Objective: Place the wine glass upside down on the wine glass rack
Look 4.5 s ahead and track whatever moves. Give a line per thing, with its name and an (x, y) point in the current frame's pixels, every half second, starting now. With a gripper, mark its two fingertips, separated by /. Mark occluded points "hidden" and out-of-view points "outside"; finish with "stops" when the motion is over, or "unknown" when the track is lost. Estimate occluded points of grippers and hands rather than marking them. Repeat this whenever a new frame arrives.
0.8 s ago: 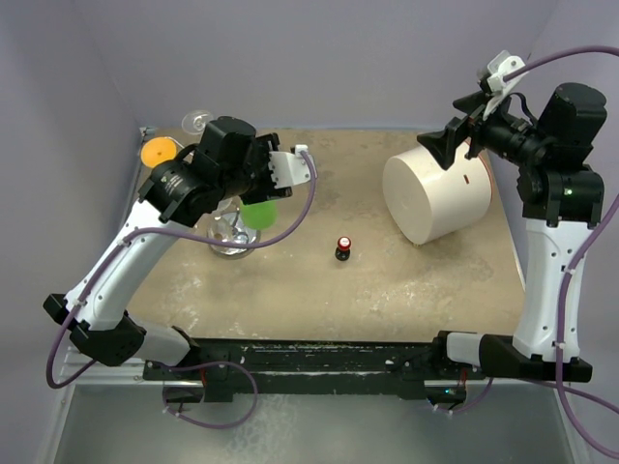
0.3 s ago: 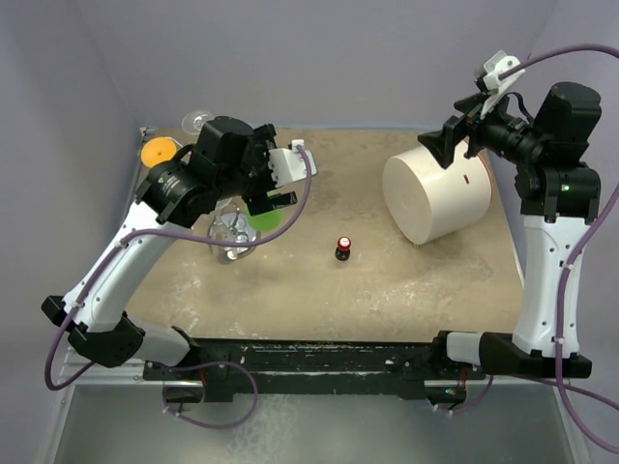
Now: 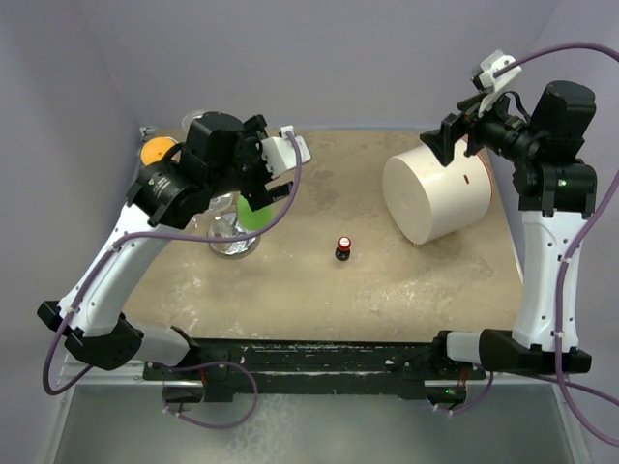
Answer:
robot's left gripper: (259, 144)/(278, 185) (183, 101)/(225, 129) (107, 113)/(159, 122) (85, 128)/(139, 127) (90, 138)/(143, 139) (87, 136)/(140, 137) (87, 138)/(141, 139) (94, 141)/(146, 143) stops
robot's right gripper: (422, 134)/(457, 105) (425, 128)/(461, 106) (454, 109)/(500, 99) (475, 114)/(529, 105) (482, 121)/(537, 114) (485, 123)/(541, 116) (482, 124)/(536, 116) (475, 127)/(528, 117) stops

